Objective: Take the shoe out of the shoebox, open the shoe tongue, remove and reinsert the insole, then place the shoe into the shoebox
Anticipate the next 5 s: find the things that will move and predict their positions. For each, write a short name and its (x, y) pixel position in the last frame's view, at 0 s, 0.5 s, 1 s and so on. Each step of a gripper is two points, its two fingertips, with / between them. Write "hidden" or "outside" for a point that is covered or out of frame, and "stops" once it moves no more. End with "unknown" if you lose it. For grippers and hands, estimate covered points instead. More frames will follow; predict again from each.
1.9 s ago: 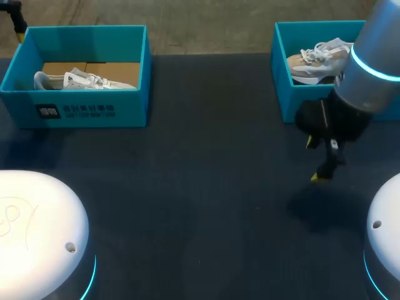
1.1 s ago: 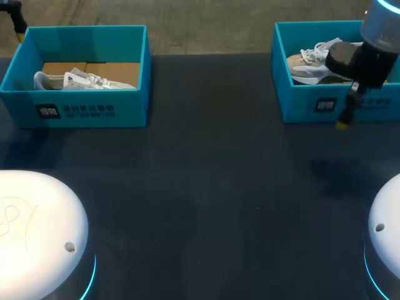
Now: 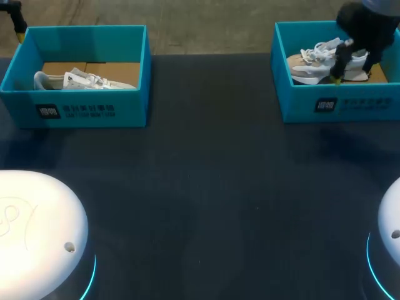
robot's right gripper: (336, 84)/(364, 73) (336, 77)/(369, 69) (338, 56)/(373, 51) (349, 45)/(383, 40) (349, 43)/(382, 37) (349, 40)/(381, 31) (353, 42)/(383, 35) (355, 46)/(385, 39) (359, 48)/(386, 43) (363, 51)/(384, 47) (362, 56)/(382, 52)

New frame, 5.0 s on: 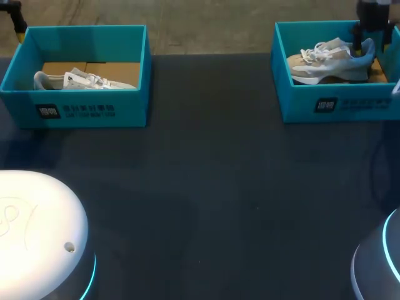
beige and white sneaker: (333, 62) (333, 62) (333, 62) (333, 62) (332, 63) (332, 60) (340, 45) (350, 31) (357, 18) (351, 11) (338, 23)
robot's right gripper: (362, 56)/(382, 52) (364, 59)/(379, 56) (358, 64)/(381, 60) (357, 67)/(378, 64) (363, 67)/(372, 66) (366, 65)/(373, 64) (379, 41)/(385, 40) (396, 26)/outside outside outside (396, 11)/outside

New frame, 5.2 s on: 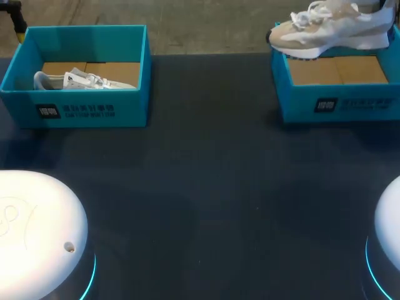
beige and white sneaker: (333, 28) (333, 36) (332, 46) (315, 82) (298, 119) (287, 135) (272, 148) (230, 172) (216, 189) (211, 197) (210, 203)
robot's right gripper: (391, 24)/(398, 23) (392, 32)/(399, 31) (393, 36)/outside (378, 66)/(386, 65) (359, 117)/(367, 117) (354, 140)/(362, 140) (336, 149)/(344, 150) (294, 169)/(301, 169) (278, 186)/(285, 186) (271, 195)/(278, 195) (267, 203)/(273, 204)

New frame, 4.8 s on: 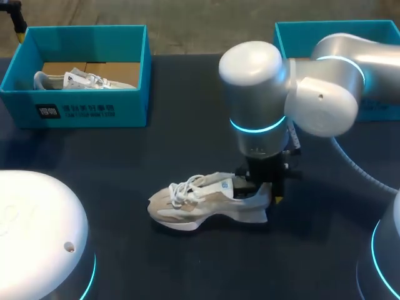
beige and white sneaker: (210, 201) (209, 205) (209, 209) stops
robot's right gripper: (269, 200)/(275, 200) (265, 208)/(271, 209) (265, 213)/(272, 214) (258, 209)/(277, 211) (250, 190)/(287, 193) (263, 181)/(301, 173) (280, 180)/(310, 164) (284, 174)/(310, 156) (299, 179)/(313, 157) (311, 194)/(320, 169) (318, 202)/(318, 174)

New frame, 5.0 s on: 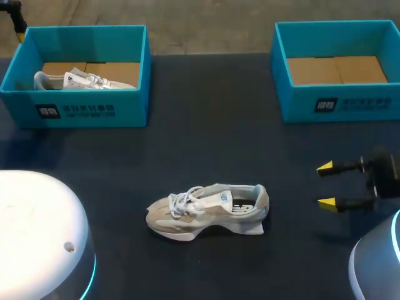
robot's right gripper: (318, 202)/(318, 175) (318, 211)/(318, 183) (314, 221)/(314, 192) (312, 220)/(309, 192) (299, 224)/(297, 196) (287, 222)/(285, 193) (272, 222)/(271, 193) (263, 224)/(261, 194) (257, 223)/(255, 193) (253, 225)/(250, 195) (248, 225)/(246, 195)

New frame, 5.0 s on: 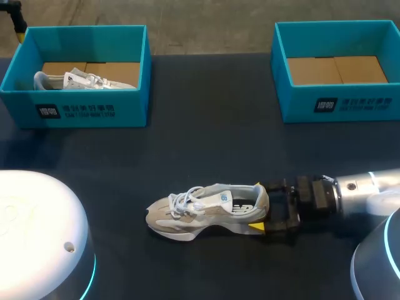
robot's left gripper: (19, 41)/outside (19, 41)/outside (19, 41)/outside (19, 41)/outside (19, 41)/outside (32, 51)/outside (53, 74)/(17, 87) (54, 72)/(23, 87) (72, 109)/(57, 130) (68, 118)/(73, 139) (81, 140)/(101, 156)
robot's right gripper: (249, 225)/(247, 195) (245, 227)/(243, 196) (242, 227)/(240, 197) (241, 225)/(239, 199) stops

